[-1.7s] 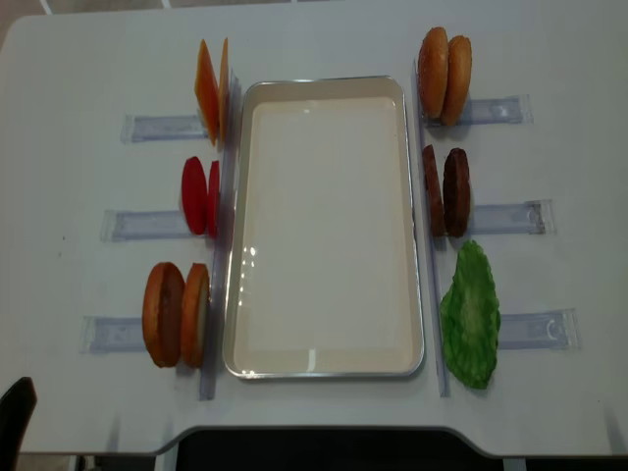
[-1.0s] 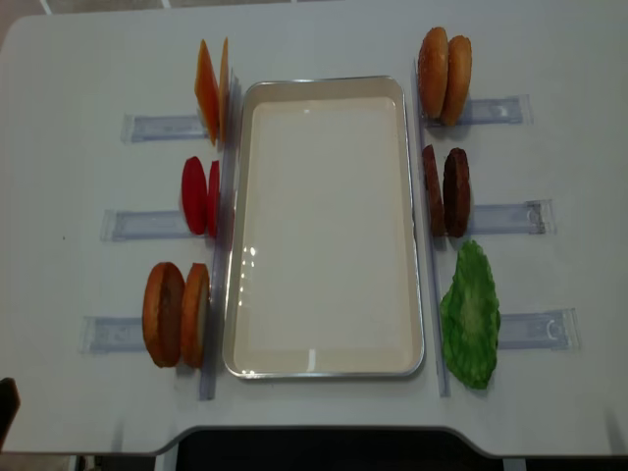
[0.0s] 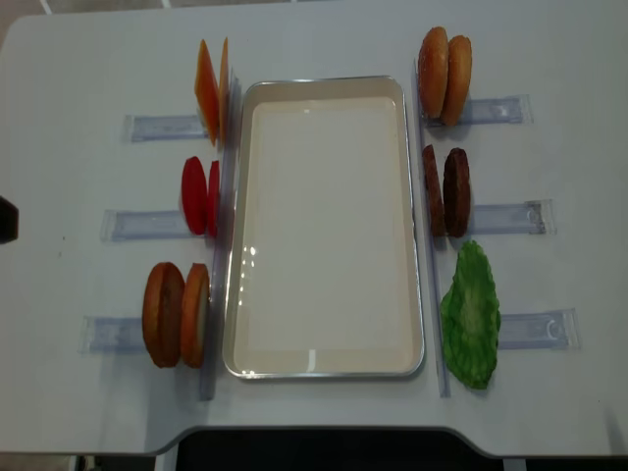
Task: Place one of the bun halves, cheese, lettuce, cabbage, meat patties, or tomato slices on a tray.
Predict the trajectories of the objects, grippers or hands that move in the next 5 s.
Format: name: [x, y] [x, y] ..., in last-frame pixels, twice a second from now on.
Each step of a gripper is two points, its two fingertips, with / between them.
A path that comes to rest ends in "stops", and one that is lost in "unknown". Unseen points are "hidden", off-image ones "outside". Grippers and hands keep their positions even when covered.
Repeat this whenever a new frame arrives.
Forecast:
black robot gripper: [14, 228]/[0, 235] [54, 223]/[3, 231] [105, 238]/[34, 244] [173, 281]/[107, 283] [203, 300]/[138, 300] [217, 304]/[153, 302] [227, 306]/[167, 302] [227, 316]/[173, 311] [213, 321]/[178, 317] [199, 321]/[180, 318] [199, 317]/[180, 313]

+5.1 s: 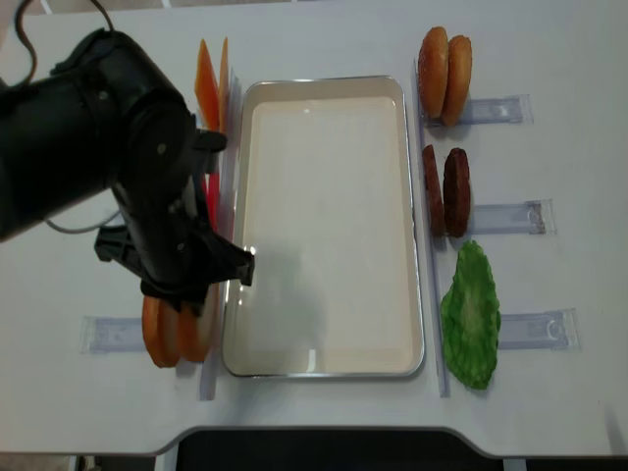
bun half with pale cut face: [197, 310] [216, 320] [250, 286] [290, 256] [321, 252] [327, 262] [328, 267] [324, 276] [316, 289] stops
black robot gripper: [199, 315]/[181, 311] [213, 323]/[192, 321] [243, 292]/[222, 293] [279, 265]/[259, 269] [311, 261]/[294, 266] [317, 270]/[300, 275] [318, 275]/[300, 281] [318, 285]/[295, 294] [308, 286]/[276, 299] [249, 291]/[208, 298] [205, 277]/[157, 278]

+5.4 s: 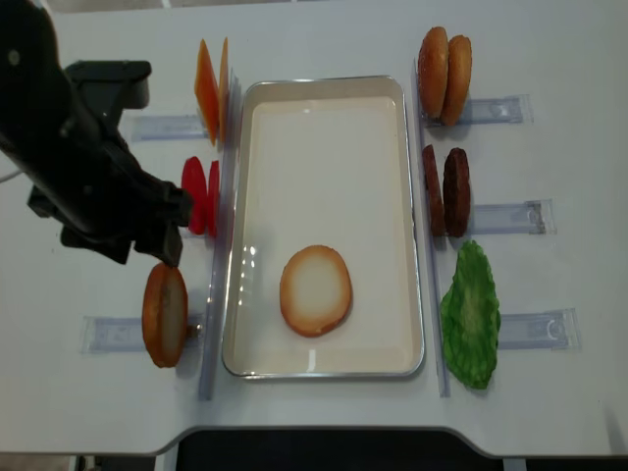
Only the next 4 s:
black robot gripper: [176, 265]/[124, 263] [106, 228]/[31, 230] [59, 237]/[5, 247] [10, 331]/[0, 342] [29, 396]/[0, 403] [41, 396]/[0, 402] [42, 389]/[0, 395] [38, 385]/[0, 391] [33, 380]/[0, 386]

